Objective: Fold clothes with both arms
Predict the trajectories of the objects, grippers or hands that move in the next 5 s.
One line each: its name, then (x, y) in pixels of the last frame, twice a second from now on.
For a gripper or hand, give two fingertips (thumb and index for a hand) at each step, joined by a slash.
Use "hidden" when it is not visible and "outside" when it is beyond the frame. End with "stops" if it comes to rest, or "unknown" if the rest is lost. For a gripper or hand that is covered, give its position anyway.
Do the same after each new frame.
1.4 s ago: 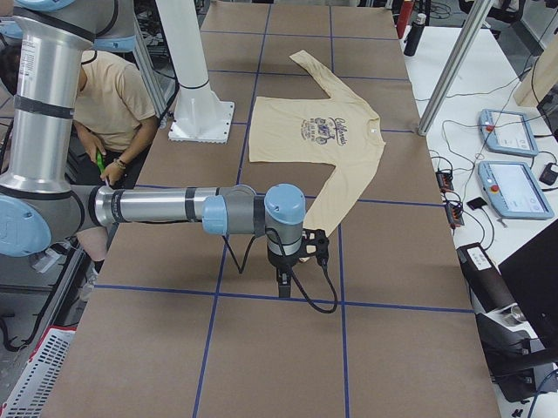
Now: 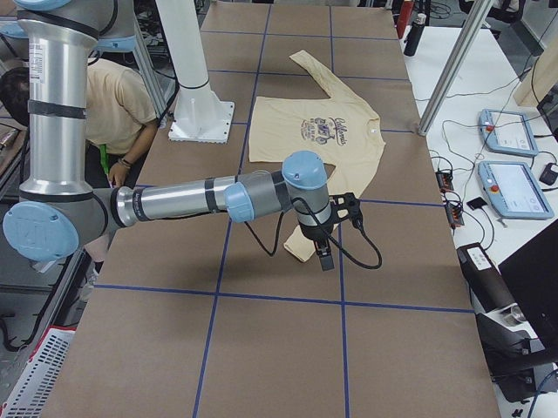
orange-handled tool: hidden hidden hidden (103, 177) hidden hidden hidden hidden hidden (120, 158) (120, 157)
hand on the left: outside outside outside (99, 150)/(93, 157) outside outside outside (61, 154)/(60, 165) outside outside outside
hand on the right: (110, 178)/(114, 187) (102, 169)/(107, 180) (95, 161)/(100, 172) (89, 155)/(94, 166) outside outside outside (111, 154)/(115, 164) outside outside outside
robot's right gripper: (320, 239)/(328, 267) (326, 225)/(337, 252) (315, 213)/(320, 238) (302, 234)/(306, 258) (302, 243)/(304, 263) (306, 245)/(308, 260) (307, 248)/(309, 262) (306, 249)/(308, 264) (305, 251)/(307, 265) (303, 252)/(305, 265) (304, 254)/(305, 259)

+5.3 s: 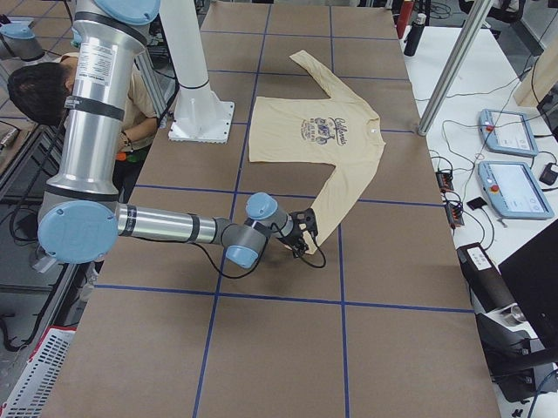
cream long-sleeve shirt: (324, 142) (324, 140) (324, 137) (322, 132) (320, 128) (319, 125) stops
orange-handled tool: (119, 156) hidden hidden hidden (106, 151) (107, 150) (108, 151) (111, 154) (115, 154) (118, 152) (122, 150)
robot's left gripper: outside outside outside outside outside outside outside outside outside (319, 7)/(312, 14) (312, 21)/(306, 28)
robot's right gripper: (306, 249)/(306, 250) (317, 222)/(317, 223) (342, 164)/(342, 164) (355, 108)/(355, 108) (361, 81)/(361, 81) (352, 73)/(352, 73) (349, 65)/(348, 68) (350, 51)/(347, 62) (356, 61)/(356, 72) (350, 102)/(355, 116) (330, 156)/(341, 174)

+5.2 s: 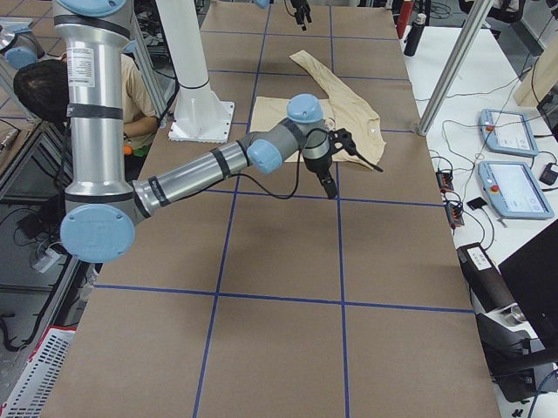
robot's left gripper: (310, 24)/(305, 32) (311, 38)/(309, 44) (310, 48)/(309, 52) (308, 49)/(307, 52) (304, 50)/(303, 53) (304, 51)/(303, 54) (304, 51)/(303, 54) (304, 52)/(304, 52) (302, 49)/(302, 49) (315, 54)/(315, 55) (329, 61)/(329, 61)
robot's right gripper: (321, 176)/(332, 196) (306, 202)/(316, 225) stops

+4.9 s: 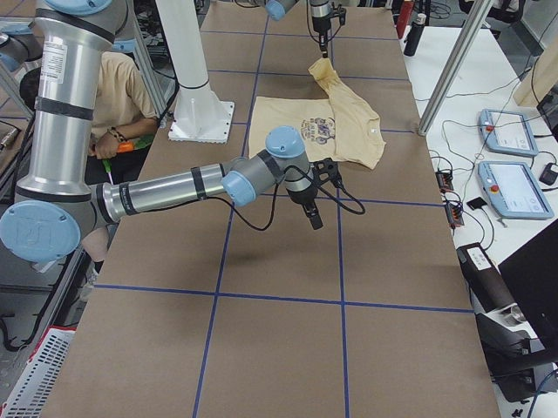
orange-handled tool: (120, 147) (120, 149) (119, 150) (119, 149) (119, 149) (117, 149) (111, 150) (107, 151) (109, 151) (111, 151) (105, 151)
robot's left gripper: (325, 59)/(325, 59) (350, 78)/(350, 78) (358, 103)/(358, 103) (349, 123)/(352, 126) (343, 119)/(351, 129) (331, 102)/(332, 112) (311, 68)/(307, 76) (298, 57)/(294, 65) (269, 77)/(267, 84) (257, 88)/(256, 95) (257, 93)/(257, 98)
robot's right gripper: (308, 204)/(318, 227) (308, 205)/(318, 228) (308, 205)/(318, 228) (308, 206)/(318, 229) (310, 203)/(320, 226) (313, 182)/(320, 205) (301, 152)/(303, 173) (276, 142)/(275, 160) (266, 139)/(265, 155) stops

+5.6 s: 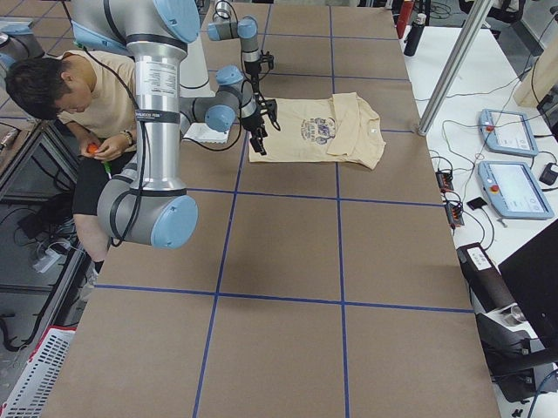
robot's right gripper: (266, 138)/(265, 155) (266, 138)/(265, 155) (266, 138)/(265, 155) (266, 138)/(265, 155) (266, 138)/(265, 154) (261, 138)/(259, 153) (253, 149)/(251, 158) (252, 155)/(251, 162) (252, 157)/(251, 163) (252, 158)/(252, 158) (255, 148)/(255, 148)

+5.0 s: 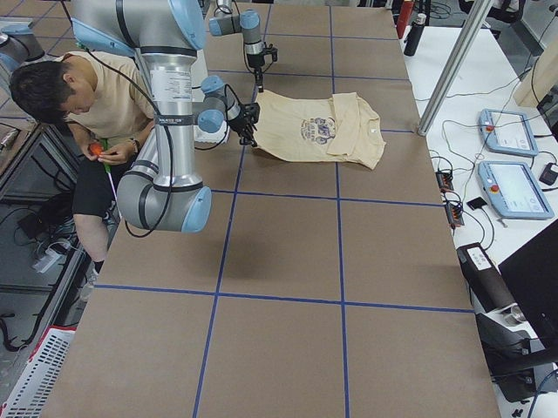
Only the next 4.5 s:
cream long-sleeve shirt: (319, 129) (299, 123) (281, 118) (289, 123) (296, 124) (300, 124) stops
orange-handled tool: (97, 149) (96, 148) (96, 147) (99, 148) (99, 148) (97, 150) (95, 153) (96, 156) (97, 158) (98, 160)
robot's left gripper: (262, 93)/(262, 93) (247, 72)/(247, 72) (227, 62)/(227, 62) (260, 80)/(260, 80) (285, 75)/(285, 75) (299, 72)/(299, 72) (311, 78)/(311, 78) (316, 87)/(316, 87) (316, 79)/(316, 85) (295, 78)/(294, 87)
robot's right gripper: (255, 147)/(255, 147) (238, 124)/(238, 124) (222, 111)/(222, 111) (254, 117)/(254, 117) (287, 119)/(287, 119) (306, 122)/(306, 122) (317, 130)/(317, 130) (318, 141)/(318, 141) (320, 132)/(319, 140) (318, 124)/(317, 140)

